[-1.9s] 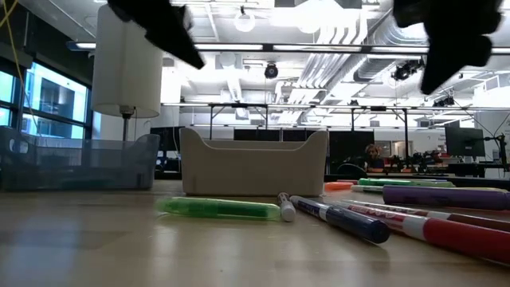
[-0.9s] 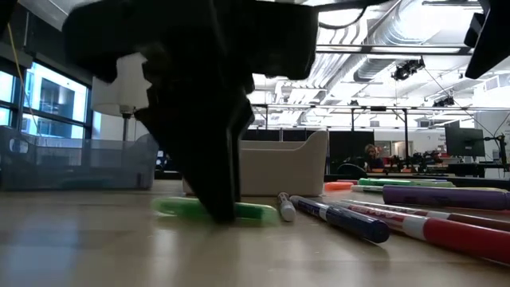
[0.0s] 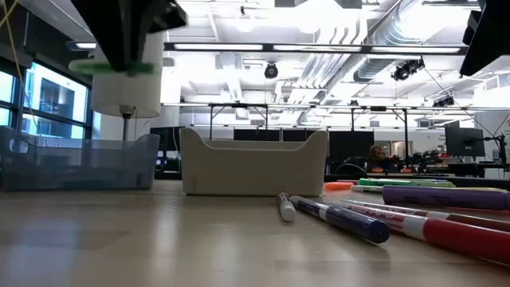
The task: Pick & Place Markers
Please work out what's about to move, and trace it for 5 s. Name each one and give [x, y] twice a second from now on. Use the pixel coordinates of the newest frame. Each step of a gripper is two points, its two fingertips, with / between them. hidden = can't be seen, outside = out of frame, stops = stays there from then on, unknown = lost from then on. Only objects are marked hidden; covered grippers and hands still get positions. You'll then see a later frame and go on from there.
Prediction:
green highlighter: [112, 68] [97, 104] [92, 130] [87, 156] [82, 182] stops
brown marker: [434, 216] [434, 216] [434, 216] [434, 216] [434, 216] [434, 216] [434, 216] [442, 217] [445, 180] [336, 62] [265, 92]
robot's left gripper: [133, 70]/[130, 69] [111, 105]/[110, 104] [111, 132]/[109, 132] [114, 132]/[114, 130] [136, 86]/[136, 85] [106, 66]/[105, 66] [99, 60]/[98, 60] [98, 60]/[98, 59] [100, 59]/[99, 59] [122, 63]/[122, 62] [141, 62]/[141, 62]
robot's right gripper: [468, 71]/[466, 74] [420, 69]/[421, 72] [396, 73]/[398, 76] [392, 70]/[393, 73] [403, 38]/[403, 38] [396, 97]/[402, 99] [392, 190]/[412, 187] [428, 252]/[441, 248] [413, 153]/[415, 153] [310, 60]/[311, 60] [260, 110]/[260, 110]

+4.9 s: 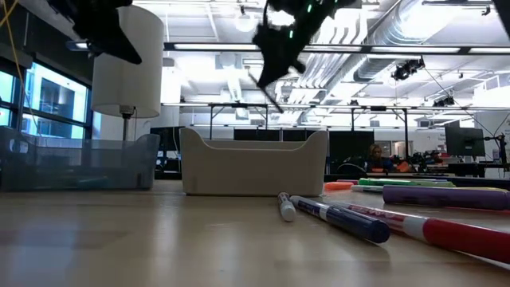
robot's left gripper: [141, 61]/[141, 61] [138, 75]/[141, 70] [135, 100]/[140, 92] [74, 98]/[93, 88] outside outside outside outside outside outside outside
robot's right gripper: [259, 91]/[259, 91] [265, 132]/[267, 131] [307, 85]/[309, 85] [379, 87]/[380, 87] [418, 101]/[419, 102] [410, 96]/[410, 97] [407, 95]/[408, 95] stops

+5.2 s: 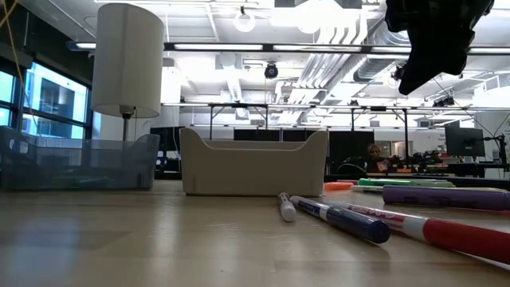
magenta marker: hidden hidden hidden [36, 63] [215, 53] [265, 87] hidden hidden hidden hidden hidden
robot's left gripper: outside outside outside [33, 70]/[36, 65] [225, 53]/[227, 50] [271, 96]/[271, 93] [259, 88]/[261, 82] [179, 62]/[178, 61] [83, 70]/[83, 70] [78, 70]/[78, 70] [69, 68]/[69, 68]
robot's right gripper: [403, 93]/[403, 94] [398, 90]/[399, 91] [397, 89]/[397, 90] [389, 88]/[390, 88] [373, 78]/[374, 79] [372, 76]/[373, 78] [374, 77]/[375, 79] [378, 77]/[378, 78] [396, 88]/[396, 88] [451, 138]/[453, 137] [452, 178]/[457, 176]

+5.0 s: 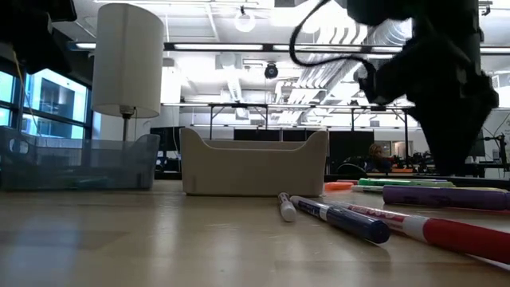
pink highlighter: hidden hidden [491, 149] [349, 51] [240, 105] [130, 160] [97, 180] stops
robot's left gripper: [69, 68]/[69, 68] [64, 68]/[64, 68] [61, 68]/[61, 68] [61, 70]/[61, 70] [60, 69]/[60, 69] [65, 63]/[64, 62] [89, 61]/[86, 47] [138, 63]/[140, 56] outside outside outside
robot's right gripper: [452, 178]/[457, 176] [492, 214]/[496, 211] outside [327, 46]/[329, 48] [147, 53]/[149, 55] [125, 95]/[131, 100] [207, 56]/[210, 60] [309, 57]/[310, 59] [375, 66]/[374, 68] [367, 62]/[367, 64] [357, 51]/[357, 53]

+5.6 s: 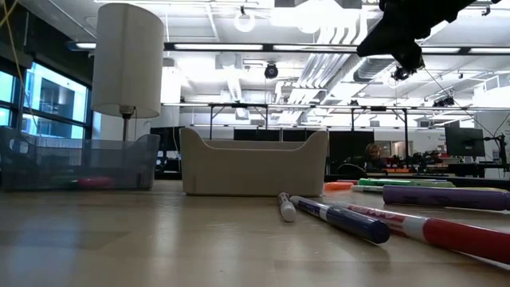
thick purple marker: hidden hidden hidden [103, 191] [123, 190] [148, 190] [159, 190] [111, 192] [78, 186] [214, 63] hidden
robot's left gripper: outside outside outside [88, 105]/[77, 100] [134, 149]/[119, 148] [170, 167]/[151, 171] [164, 182]/[141, 184] [119, 187]/[82, 188] [59, 219]/[44, 222] [226, 68]/[226, 64] [261, 123]/[262, 119]
robot's right gripper: [357, 51]/[357, 53] [358, 48]/[358, 50] [359, 47]/[359, 49] [357, 48]/[358, 50] [360, 43]/[361, 45] [363, 45]/[363, 47] [367, 49]/[367, 51] [367, 48]/[368, 51] [371, 45]/[371, 47] [376, 40]/[376, 42] [379, 39]/[378, 42]

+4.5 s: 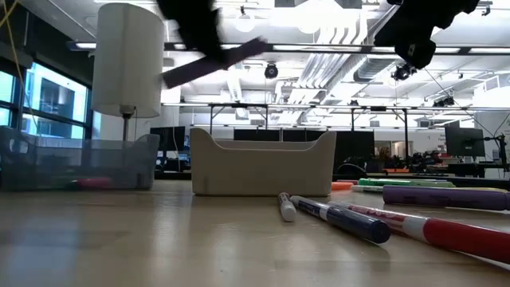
thin dark marker: hidden hidden hidden hidden hidden hidden hidden [344, 136] [283, 93] hidden hidden
robot's left gripper: [226, 68]/[226, 64] [261, 123]/[262, 119] [240, 80]/[240, 72] [167, 62]/[167, 62] [141, 76]/[141, 76] [155, 71]/[155, 71] stops
robot's right gripper: [376, 40]/[376, 42] [379, 39]/[378, 42] [360, 52]/[360, 52] [319, 50]/[319, 50] [318, 106]/[322, 106] [351, 167]/[355, 165] [361, 185]/[364, 182] [353, 163]/[354, 162] [273, 89]/[274, 89] [250, 109]/[253, 109] [290, 90]/[292, 90]

